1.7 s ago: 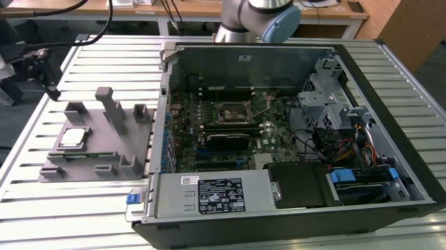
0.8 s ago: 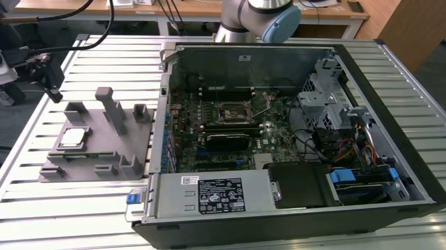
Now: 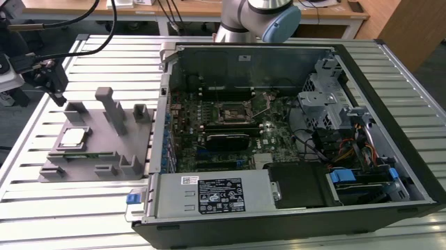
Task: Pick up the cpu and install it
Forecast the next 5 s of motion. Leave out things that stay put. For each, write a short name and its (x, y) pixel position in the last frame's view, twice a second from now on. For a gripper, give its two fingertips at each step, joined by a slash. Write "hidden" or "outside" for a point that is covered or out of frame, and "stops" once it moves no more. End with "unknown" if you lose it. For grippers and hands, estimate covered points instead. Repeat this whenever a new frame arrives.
gripper: (63, 106)/(31, 106) (64, 107)/(32, 107) (65, 108)/(33, 108) (65, 108)/(33, 108) (65, 109)/(33, 109) (65, 109)/(34, 109) (66, 109)/(34, 109) (66, 110)/(35, 110) (67, 111)/(36, 111) stops

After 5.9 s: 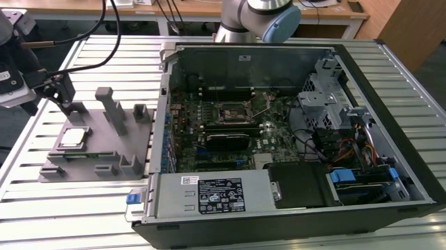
gripper: (69, 114)/(38, 114) (70, 115)/(39, 115) (70, 115)/(40, 115) (71, 115)/(40, 116) (71, 116)/(40, 116) (73, 117)/(42, 118) (73, 118)/(43, 118) (74, 118)/(44, 118) (75, 119)/(45, 120) (77, 122)/(47, 122) (79, 124)/(50, 125)

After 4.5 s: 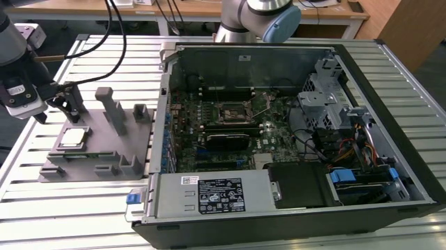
gripper: (77, 122)/(47, 122) (79, 124)/(50, 125) (80, 126)/(51, 127) (81, 129)/(53, 129) (84, 130)/(53, 131) (85, 131)/(54, 132) (85, 132)/(54, 132) (85, 132)/(55, 133) (86, 133)/(55, 133) stops

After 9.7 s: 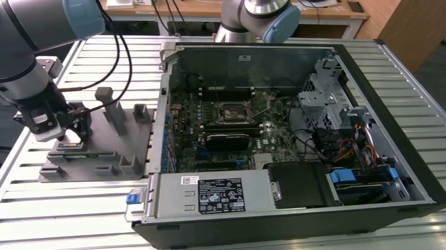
silver square CPU chip: (72, 137) (71, 134) (70, 133) (70, 133) (69, 131) (68, 130) (66, 128) (64, 126) (63, 124) (61, 122) (59, 120)
gripper: (85, 139)/(65, 139) (82, 136)/(63, 136) (82, 136)/(62, 136) (82, 136)/(62, 136) (81, 134)/(61, 134) (80, 133)/(60, 133) (79, 131)/(58, 131) (78, 130)/(57, 130) (76, 128)/(55, 128) (74, 125)/(53, 125) (72, 122)/(51, 122)

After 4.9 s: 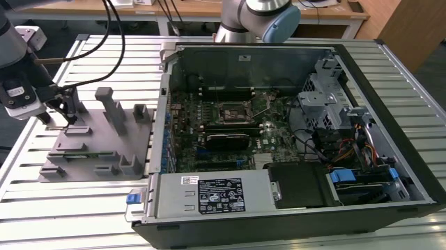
silver square CPU chip: (59, 120) (57, 117) (55, 114) (53, 112) (51, 109) (49, 106) (46, 103) (43, 100) (39, 96) (36, 91) (31, 85)
gripper: (73, 123)/(51, 123) (71, 120)/(49, 120) (69, 117)/(47, 117) (68, 114)/(45, 114) (66, 111)/(43, 111) (64, 109)/(41, 109) (63, 107)/(40, 106) (60, 103)/(37, 103) (58, 99)/(33, 99) (54, 94)/(30, 94) (50, 89)/(25, 88)

